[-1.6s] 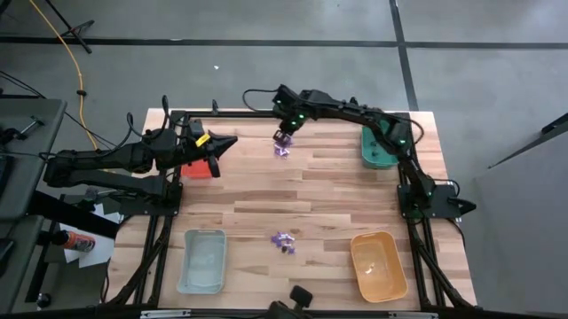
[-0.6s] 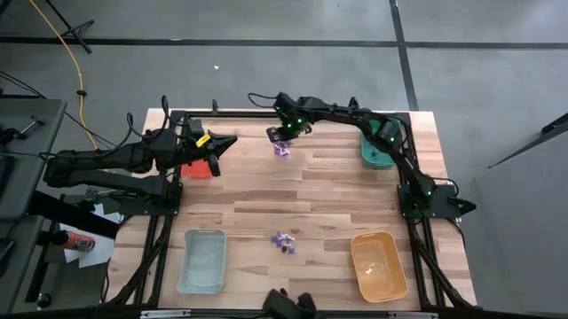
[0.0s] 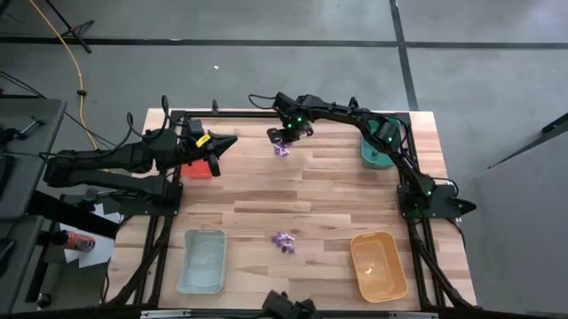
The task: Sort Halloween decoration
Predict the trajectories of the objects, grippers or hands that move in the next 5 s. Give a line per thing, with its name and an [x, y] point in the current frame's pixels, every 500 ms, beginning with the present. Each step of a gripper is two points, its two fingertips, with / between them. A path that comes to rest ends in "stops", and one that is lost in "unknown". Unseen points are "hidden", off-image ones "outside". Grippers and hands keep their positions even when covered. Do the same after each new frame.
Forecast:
robot's left gripper: [237, 137]/[237, 137] [237, 137]/[237, 137] [236, 135]/[236, 135] [236, 135]/[236, 135] [236, 136]/[236, 136] [237, 137]/[237, 137] [244, 139]/[244, 139] [268, 143]/[268, 143] [278, 138]/[278, 138] [279, 143]/[279, 143] [279, 143]/[279, 143]
robot's right gripper: [282, 145]/[282, 145] [302, 142]/[302, 142] [292, 136]/[292, 136] [281, 139]/[281, 139] [273, 141]/[273, 141] [277, 140]/[277, 140] [309, 137]/[309, 137] [358, 94]/[358, 94] [370, 95]/[370, 95] stops

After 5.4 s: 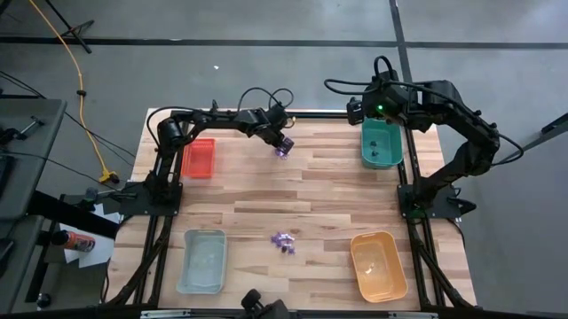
robot's left gripper: [281, 143]/[281, 143] [283, 143]/[283, 143] [285, 142]/[285, 142] [276, 122]/[276, 122] [238, 123]/[238, 123] [216, 131]/[216, 131] [216, 132]/[216, 132] [217, 137]/[217, 137] stops
robot's right gripper: [365, 99]/[365, 99] [365, 99]/[365, 99] [364, 101]/[364, 101] [358, 105]/[358, 105] [313, 111]/[313, 111] [292, 123]/[292, 122] [281, 145]/[289, 144] [281, 142]/[289, 142] [283, 143]/[291, 144] [289, 148]/[297, 148] [295, 145]/[301, 144]

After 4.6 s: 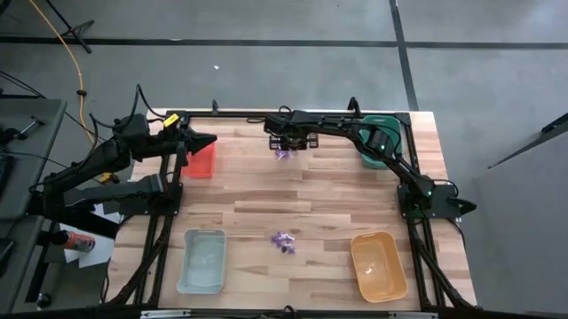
robot's left gripper: [217, 137]/[217, 137] [217, 137]/[217, 137] [218, 137]/[218, 137] [223, 138]/[223, 138] [223, 138]/[223, 138] [223, 138]/[223, 138] [223, 138]/[223, 138] [223, 138]/[223, 138] [223, 137]/[223, 137] [227, 122]/[227, 122] [241, 127]/[241, 127]
robot's right gripper: [290, 149]/[297, 149] [294, 143]/[301, 143] [296, 140]/[302, 139] [295, 143]/[301, 142] [294, 142]/[300, 141] [296, 142]/[300, 141] [298, 142]/[302, 140] [305, 133]/[308, 130] [339, 143]/[342, 141] [365, 138]/[368, 138] [354, 165]/[357, 164]

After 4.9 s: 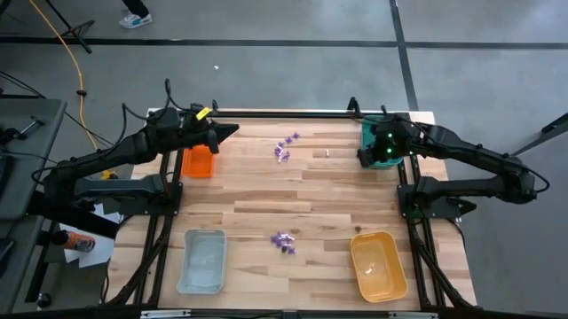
light orange bin: [378, 267] [378, 268] [379, 269] [379, 270] [381, 277] stops
robot's right gripper: [357, 157]/[359, 156] [361, 214]/[367, 210] [372, 221]/[381, 215] [378, 234]/[386, 227] [374, 241]/[382, 234] [357, 237]/[368, 235] stops

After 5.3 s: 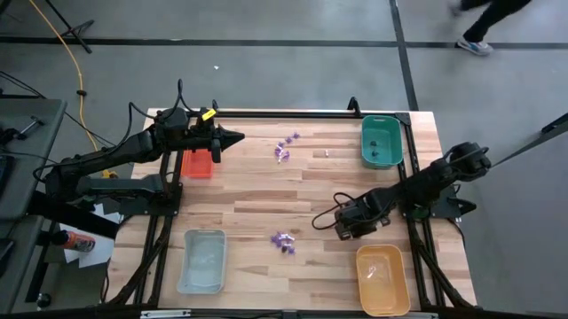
small black spider: hidden hidden hidden [300, 133] hidden hidden hidden hidden [367, 152] hidden hidden
robot's left gripper: [244, 136]/[244, 136] [244, 134]/[244, 134] [244, 129]/[244, 129] [243, 120]/[243, 120] [244, 123]/[244, 123] [244, 124]/[244, 124] [245, 129]/[245, 129] [245, 133]/[245, 133] [246, 136]/[246, 136] [246, 136]/[246, 136] [247, 144]/[247, 144]
robot's right gripper: [354, 236]/[358, 235] [321, 199]/[324, 197] [300, 130]/[301, 125] [299, 129]/[300, 125] [331, 137]/[334, 134] [371, 141]/[375, 140] [374, 140]/[380, 141] [355, 133]/[364, 133] [315, 143]/[319, 139] [308, 143]/[308, 137] [308, 146]/[308, 141]

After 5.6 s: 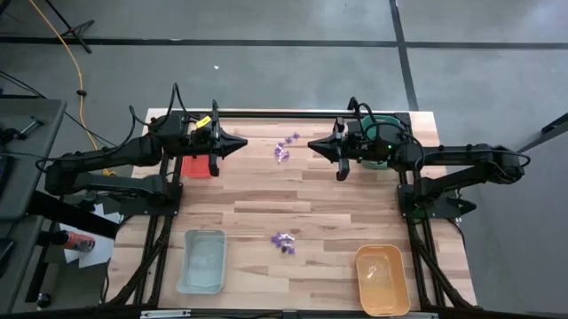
robot's right gripper: [308, 144]/[308, 144] [303, 146]/[303, 145] [288, 217]/[286, 213] [291, 259]/[284, 248] [288, 253]/[281, 243] [288, 255]/[282, 245] [285, 253]/[282, 247] [285, 250]/[283, 248] [282, 235]/[280, 232] [291, 207]/[290, 204] [314, 197]/[315, 194]

